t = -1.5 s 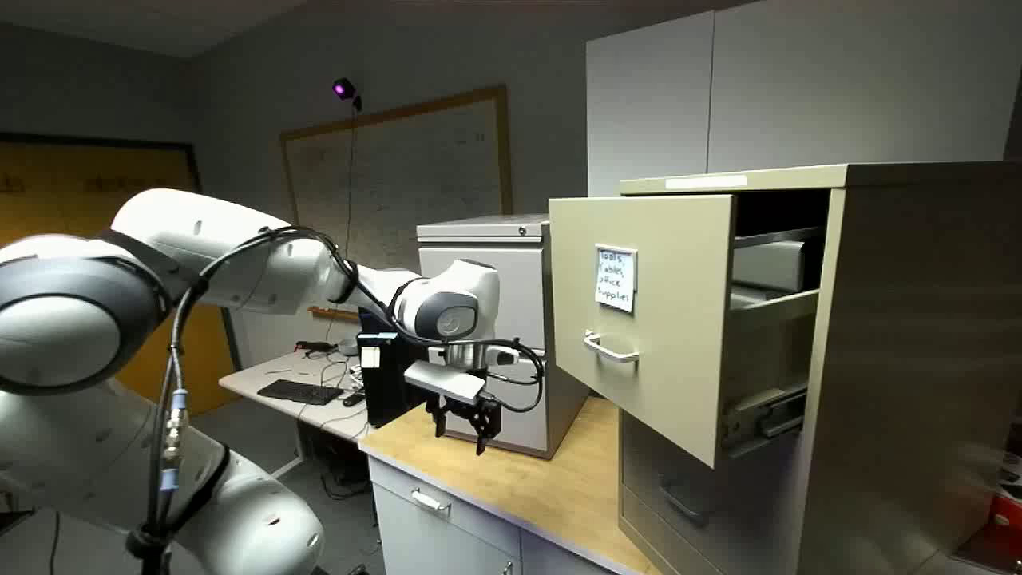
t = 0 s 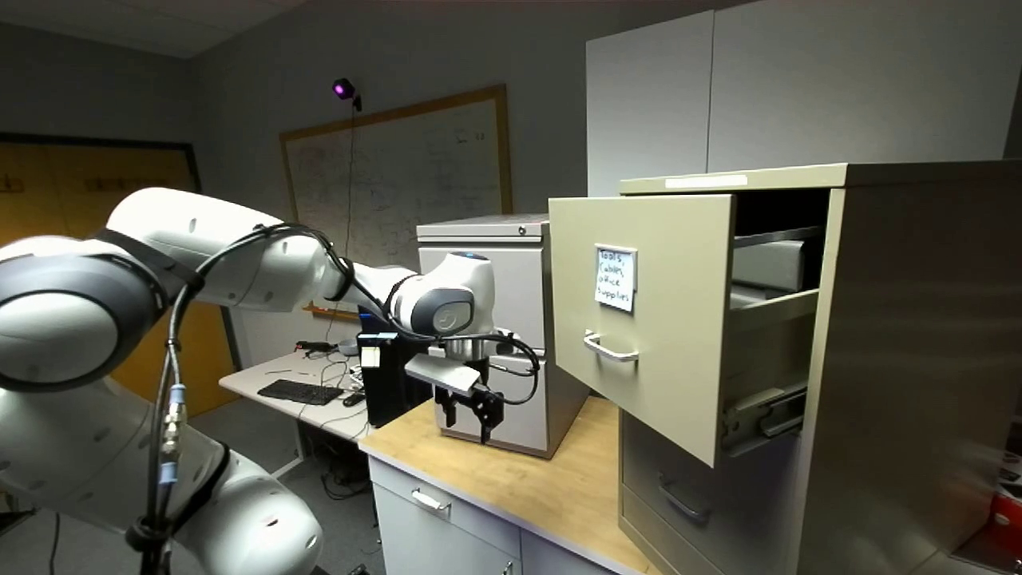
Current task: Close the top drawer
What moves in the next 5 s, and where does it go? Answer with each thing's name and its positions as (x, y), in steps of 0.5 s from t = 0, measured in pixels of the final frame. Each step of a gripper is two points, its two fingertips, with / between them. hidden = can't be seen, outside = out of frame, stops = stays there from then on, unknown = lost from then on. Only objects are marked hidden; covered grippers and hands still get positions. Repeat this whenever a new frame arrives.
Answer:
beige drawer with handwritten label: (677, 316) (677, 316) (677, 316) (677, 316) (677, 316) (677, 316) (680, 314) (688, 310) (699, 306) (711, 301) (721, 297)
gripper: (485, 440)/(452, 425) (484, 401)/(471, 397) (497, 356)/(497, 356) (513, 338)/(513, 338) (525, 314)/(525, 314) (545, 290)/(544, 290) (564, 286)/(564, 286) (579, 284)/(578, 284) (600, 281)/(600, 281) (621, 277)/(621, 277) (637, 274)/(636, 274)

